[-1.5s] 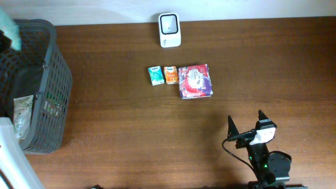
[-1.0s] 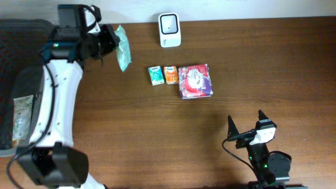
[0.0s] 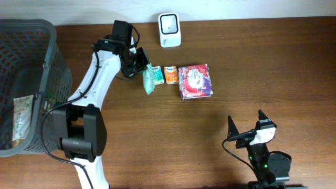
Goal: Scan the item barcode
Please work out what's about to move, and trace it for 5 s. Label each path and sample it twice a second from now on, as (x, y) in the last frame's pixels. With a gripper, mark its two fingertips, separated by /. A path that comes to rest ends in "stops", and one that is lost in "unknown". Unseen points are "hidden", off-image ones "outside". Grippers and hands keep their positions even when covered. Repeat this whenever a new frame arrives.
mint green wipes pouch: (149, 79) (147, 83) (145, 87) (146, 85) (142, 83) (139, 83) stops
white tube with gold cap: (22, 121) (22, 121) (22, 121) (22, 121) (22, 121) (22, 121) (22, 121) (21, 117) (14, 96) (6, 76) (15, 39)
robot's left gripper: (146, 68)/(146, 68) (136, 79)/(144, 74) (128, 68)/(136, 65) (144, 90)/(152, 88) (124, 73)/(140, 69) (89, 38)/(113, 32) outside/(23, 51) (0, 117)/(24, 106) (19, 127)/(37, 122) (26, 102)/(28, 101) outside

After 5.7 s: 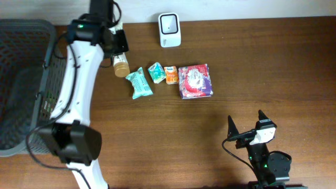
white tube with gold cap: (119, 50) (120, 70) (125, 74) (126, 83) stops
jar with green lid: (51, 106) (51, 106) (51, 106) (51, 106) (51, 106) (51, 106) (51, 106) (49, 106) (43, 101) (34, 93) (11, 59)
robot's left gripper: (117, 50)/(118, 50) (118, 72)/(119, 72) (124, 75)/(125, 75) (116, 54)/(133, 53) (12, 32)/(46, 18) outside/(20, 65) (30, 104)/(51, 94) (40, 106)/(59, 102) (43, 105)/(59, 102) (45, 110)/(60, 106) (7, 63)/(23, 56)

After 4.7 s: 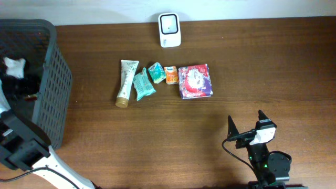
jar with green lid: (30, 90) (4, 30) (70, 5) (164, 26) (234, 55) (236, 80) stops
robot's left gripper: (32, 92)/(46, 88) outside/(6, 19) outside (187, 13)/(203, 18) (232, 53)/(244, 62) (237, 66)/(249, 74) (202, 37)/(216, 43) (136, 32)/(161, 35) (87, 51)/(119, 52) (87, 65)/(118, 67) (87, 65)/(118, 67)
robot's right gripper: (231, 117)/(258, 112) (231, 117)/(258, 112) (231, 117)/(258, 112) (231, 117)/(258, 112) (231, 117)/(258, 112) (231, 117)/(258, 112) (231, 117)/(258, 112) (231, 117)/(258, 112) (227, 118)/(252, 112) (254, 129)/(268, 107) (255, 76)/(288, 76)

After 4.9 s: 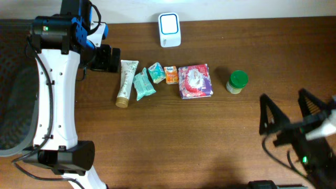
jar with green lid: (237, 82) (237, 82) (236, 84) (236, 86) (235, 88) (233, 89) stops
robot's right gripper: (263, 92)/(297, 87) (224, 63)/(245, 77) (227, 66)/(232, 89) (241, 70)/(245, 92) (235, 81)/(241, 98) (222, 85)/(242, 93) (221, 83)/(237, 101) (225, 85)/(230, 100) (224, 90)/(241, 96) (223, 85)/(240, 101) (232, 83)/(235, 103)

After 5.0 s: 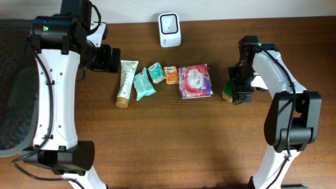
jar with green lid: (231, 91) (232, 95) (232, 96) (232, 96) (233, 98) (233, 99) (233, 99) (234, 100) (234, 100) (213, 69) (191, 38)
robot's right gripper: (232, 83)/(235, 103) (229, 91)/(236, 101) (220, 94)/(242, 103) (231, 88)/(240, 108) (227, 92)/(235, 104) (225, 99)/(246, 109) (226, 97)/(241, 109) (226, 98)/(246, 109) (227, 98)/(242, 106) (229, 92)/(243, 99) (200, 26)/(214, 32)

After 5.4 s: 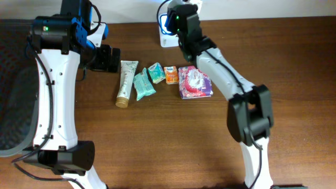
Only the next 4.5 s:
jar with green lid: (174, 13) (173, 56) (175, 60) (175, 60) (177, 61) (185, 49) (177, 51) (174, 36) (172, 50) (171, 64)
small orange tissue pack: (171, 75) (171, 76) (172, 80) (172, 80) (171, 81) (171, 84) (171, 84) (171, 84) (171, 86) (171, 88)
robot's right gripper: (169, 10)/(184, 14) (166, 12)/(183, 14) (175, 39)/(199, 39) (169, 57)/(191, 55) (168, 62)/(183, 61) (179, 44)/(185, 53) (170, 47)/(172, 59) (171, 25)/(183, 30) (169, 52)/(188, 53) (158, 66)/(177, 66)

